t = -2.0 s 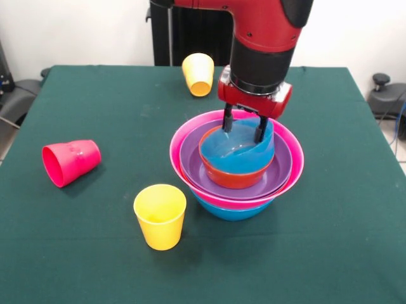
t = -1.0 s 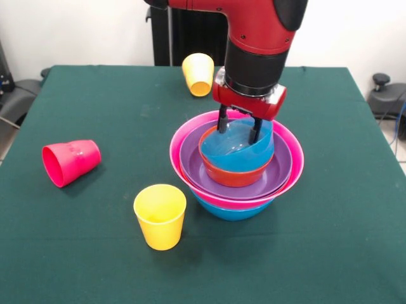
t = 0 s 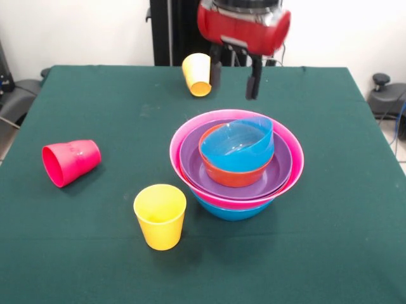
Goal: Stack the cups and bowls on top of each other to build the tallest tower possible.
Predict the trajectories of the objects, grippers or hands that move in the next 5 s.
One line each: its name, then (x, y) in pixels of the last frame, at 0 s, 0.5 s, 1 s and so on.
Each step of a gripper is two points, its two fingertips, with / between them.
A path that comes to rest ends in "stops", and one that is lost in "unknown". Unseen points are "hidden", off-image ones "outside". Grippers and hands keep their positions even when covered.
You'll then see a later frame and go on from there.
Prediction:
gripper: (244, 96)/(217, 86) (237, 83)/(209, 73) (256, 93)/(229, 84) (272, 99)/(244, 90) (281, 110)/(253, 102) (283, 147)/(256, 138) (279, 168)/(254, 160) (278, 170)/(253, 162) (276, 170)/(252, 162) (275, 171)/(251, 163) (269, 175)/(245, 166)

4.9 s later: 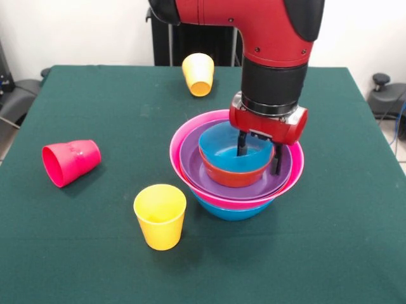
gripper: (270, 174)/(246, 165) (267, 177)/(243, 168) (267, 177)/(243, 168) (269, 174)/(244, 165) (275, 157)/(247, 149) (276, 122)/(247, 114) (218, 116)/(192, 106) (161, 147)/(138, 135) (179, 169)/(156, 158) (188, 186)/(164, 174) (178, 218)/(154, 204)

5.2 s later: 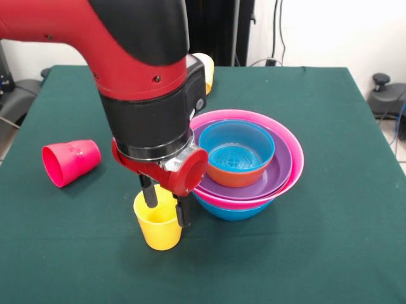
gripper: (179, 224)/(155, 209) (187, 231)/(163, 216) (202, 243)/(178, 229) (189, 243)/(189, 243) (205, 249)/(184, 238) (206, 249)/(182, 236) (204, 230)/(178, 216) (200, 211)/(173, 198) (202, 206)/(177, 194) (192, 214)/(168, 202) (177, 220)/(155, 208)

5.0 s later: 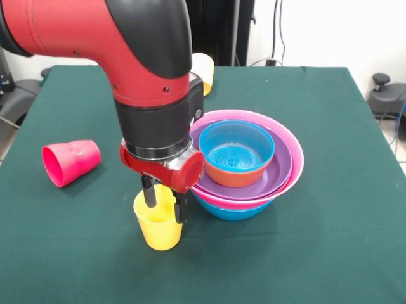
yellow plastic cup: (160, 216) (160, 216) (155, 215) (156, 215) (163, 203) (169, 164) (174, 114) (205, 73) (238, 69) (240, 81) (233, 109)
gripper: (176, 220)/(154, 208) (183, 227)/(162, 216) (174, 228)/(173, 228) (173, 228)/(173, 228) (182, 218)/(182, 218) (197, 182)/(197, 182) (198, 130)/(198, 130) (229, 83)/(229, 83) (265, 75)/(265, 75) (266, 86)/(266, 86) (255, 120)/(255, 120)

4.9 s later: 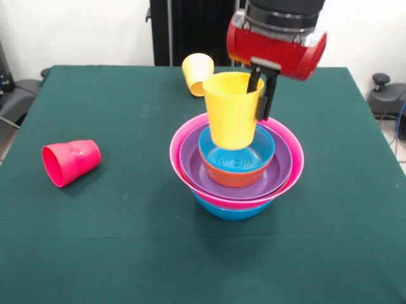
yellow plastic cup: (233, 110) (232, 109) (240, 105) (240, 120) (233, 133) (229, 137) (228, 137) (228, 135) (240, 133) (249, 137) (252, 139)
gripper: (255, 120)/(255, 120) (251, 121)/(251, 121) (261, 114)/(261, 114) (259, 130)/(259, 130) (252, 148)/(252, 148) (246, 149)/(246, 149) (246, 149)/(246, 149) (242, 146)/(242, 146) (259, 143)/(259, 143) (279, 147)/(255, 136) (272, 146)/(249, 134)

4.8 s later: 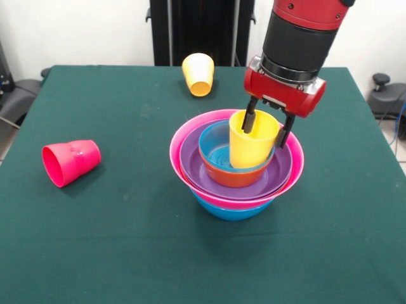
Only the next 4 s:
gripper: (274, 146)/(250, 134) (271, 145)/(247, 133) (273, 146)/(249, 133) (276, 145)/(252, 133) (290, 119)/(263, 107) (304, 90)/(274, 79) (258, 91)/(230, 79) (205, 94)/(180, 81) (205, 97)/(180, 84)

